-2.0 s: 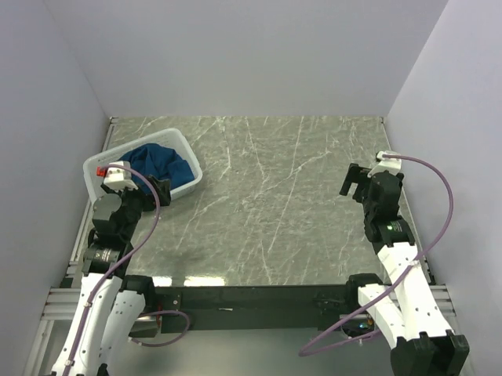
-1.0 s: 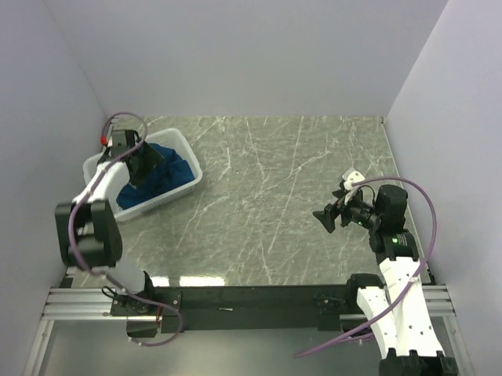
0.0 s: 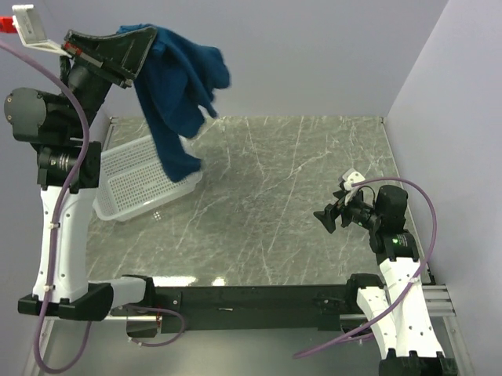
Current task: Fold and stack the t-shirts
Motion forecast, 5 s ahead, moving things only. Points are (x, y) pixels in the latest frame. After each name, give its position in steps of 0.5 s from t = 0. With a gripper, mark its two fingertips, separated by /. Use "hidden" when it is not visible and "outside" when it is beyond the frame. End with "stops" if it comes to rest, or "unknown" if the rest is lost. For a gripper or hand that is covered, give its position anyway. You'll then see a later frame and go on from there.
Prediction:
blue t-shirt: (177, 90) (212, 115) (241, 139) (249, 164) (252, 196) stops
white plastic basket: (142, 174) (142, 174) (142, 174) (142, 174) (142, 174) (142, 174) (140, 175) (126, 177) (119, 151) (118, 144) (119, 144)
robot's left gripper: (155, 26)/(155, 26) (221, 46)/(221, 46) (241, 62)/(241, 62) (253, 90)/(261, 88) (183, 147)/(210, 146) (166, 184)/(189, 198) (171, 190)/(179, 196) (171, 170)/(173, 171) (158, 138)/(160, 138) (154, 126)/(157, 126) (147, 116)/(168, 116)

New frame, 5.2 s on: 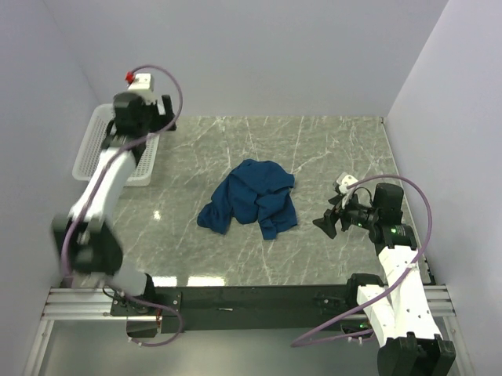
blue t-shirt: (252, 196) (252, 196) (252, 196) (252, 194) (252, 194) (252, 194) (251, 192) (250, 189) (249, 188) (246, 185) (256, 183)
robot's left gripper: (148, 116)/(175, 116) (237, 186)/(248, 205) (250, 183)/(253, 198) (254, 177)/(258, 192) (257, 165)/(264, 183) (259, 178)/(262, 186) (259, 162)/(259, 162) (247, 140)/(247, 140) (242, 141)/(242, 141) (238, 141)/(238, 141) (274, 105)/(274, 105)
robot's right gripper: (313, 220)/(327, 201) (312, 221)/(326, 203) (313, 221)/(327, 202) (313, 221)/(327, 203) (313, 221)/(327, 203) (313, 221)/(327, 203) (313, 221)/(327, 203) (305, 225)/(316, 209) (285, 213)/(297, 197) (272, 201)/(272, 201) (307, 197)/(307, 197)

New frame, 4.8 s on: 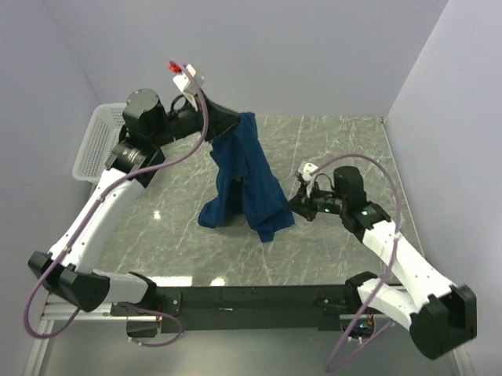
blue t-shirt: (246, 182) (267, 184) (275, 184) (275, 183) (275, 183) (275, 183) (276, 181) (273, 177) (270, 176) (273, 179) (280, 184)
robot's left gripper: (243, 117)/(243, 117) (309, 100)/(314, 103) (250, 129)/(272, 129) (196, 211)/(215, 205) (197, 233)/(214, 219) (214, 217)/(217, 215) (213, 176)/(213, 176) (200, 133)/(204, 128) (165, 139)/(184, 130) (186, 199)/(199, 189) (221, 233)/(237, 224)
robot's right gripper: (284, 205)/(284, 205) (322, 194)/(324, 192) (304, 211)/(311, 203) (279, 240)/(279, 225) (274, 228)/(272, 218) (271, 220)/(271, 220) (289, 232)/(287, 217) (271, 222)/(267, 206) (267, 217)/(266, 214) (349, 205)/(351, 201) (346, 235)/(359, 215)

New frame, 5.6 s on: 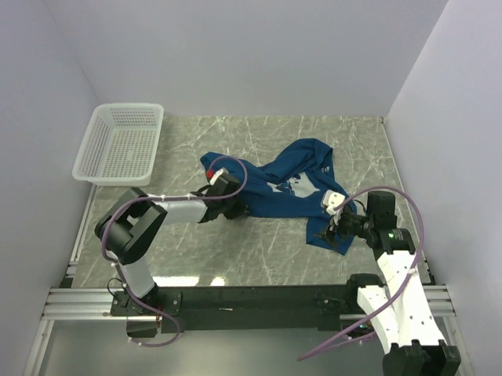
blue t-shirt: (289, 190) (302, 183) (302, 186) (302, 186) (302, 186) (302, 186) (302, 186) (294, 191) (278, 203) (274, 210) (271, 214)
robot's left gripper: (248, 210)/(248, 210) (300, 152)/(309, 151) (263, 199)/(277, 194) (291, 194)/(301, 185) (306, 199)/(314, 190) (306, 197)/(311, 191) (308, 187)/(309, 186) (291, 203)/(291, 203) (223, 262)/(223, 262) (190, 258)/(197, 247) (191, 233)/(209, 220)
robot's right gripper: (313, 233)/(322, 212) (315, 228)/(326, 208) (319, 224)/(331, 206) (325, 221)/(339, 204) (327, 220)/(341, 204) (328, 221)/(342, 205) (328, 222)/(342, 206) (329, 222)/(344, 205) (330, 222)/(344, 206) (330, 215)/(343, 198) (278, 200)/(284, 182)

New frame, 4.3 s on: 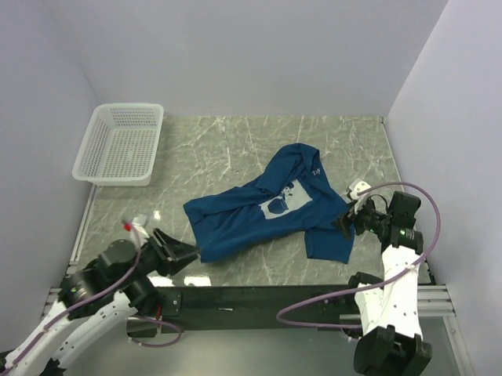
robot's left gripper: (197, 255)/(200, 248) (187, 246)/(201, 232) (193, 230)/(209, 218) (192, 236)/(207, 223) (193, 237)/(208, 224) (194, 237)/(210, 224) (192, 236)/(208, 223) (192, 234)/(208, 220) (197, 236)/(211, 223) (200, 236)/(213, 222) (201, 237)/(214, 223)
robot's right gripper: (331, 221)/(346, 206) (306, 213)/(311, 193) (266, 190)/(274, 177) (264, 183)/(267, 179) (269, 147)/(269, 147) (274, 109)/(274, 109) (249, 106)/(249, 106) (238, 113)/(252, 108) (319, 148)/(331, 146) (307, 152)/(317, 153) (328, 152)/(328, 152)

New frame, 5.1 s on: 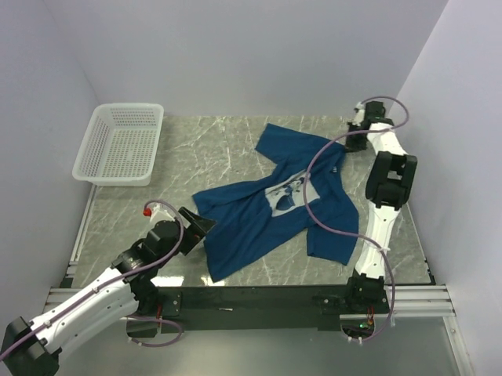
blue t-shirt: (282, 200) (294, 194) (294, 194) (294, 194) (294, 194) (293, 194) (287, 193) (285, 192) (285, 192) (286, 193) (291, 198)
robot's left gripper: (201, 236)/(214, 222) (202, 209)/(216, 200) (214, 198)/(222, 194) (213, 203)/(219, 199) (214, 200)/(220, 196) (215, 194)/(215, 194) (192, 148)/(197, 141) (175, 164)/(189, 150) (194, 239)/(205, 223) (193, 240)/(203, 225) (201, 242)/(211, 228)
robot's right gripper: (343, 152)/(343, 152) (357, 156)/(370, 157) (332, 192)/(343, 187) (322, 199)/(332, 194) (322, 199)/(332, 194) (322, 200)/(332, 194) (322, 201)/(332, 195) (336, 245)/(339, 228) (339, 267)/(336, 251) (346, 253)/(346, 253) (378, 261)/(378, 261)

